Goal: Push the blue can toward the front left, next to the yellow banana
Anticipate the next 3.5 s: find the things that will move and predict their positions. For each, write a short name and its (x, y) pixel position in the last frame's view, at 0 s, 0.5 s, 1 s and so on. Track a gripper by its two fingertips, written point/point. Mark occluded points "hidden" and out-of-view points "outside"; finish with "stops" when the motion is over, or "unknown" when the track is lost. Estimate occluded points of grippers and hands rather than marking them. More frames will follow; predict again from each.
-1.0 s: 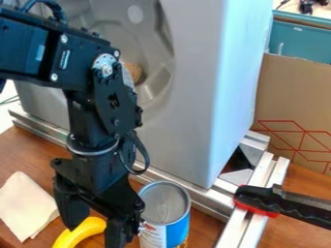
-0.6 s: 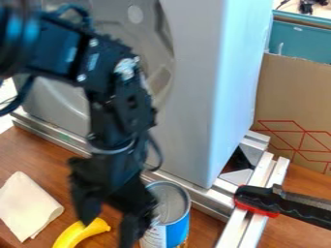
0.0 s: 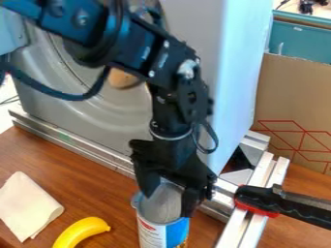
blue can with silver lid: (163, 217) (163, 217) (163, 218) (155, 221) (127, 233) (109, 236) (105, 237) (105, 237)
black robot gripper: (147, 196)/(186, 216) (157, 181)/(195, 200) (158, 177)/(194, 198) (153, 187)/(188, 209) (124, 213)/(161, 236) (106, 218)/(144, 239) (96, 184)/(134, 195) (29, 167)/(65, 183)

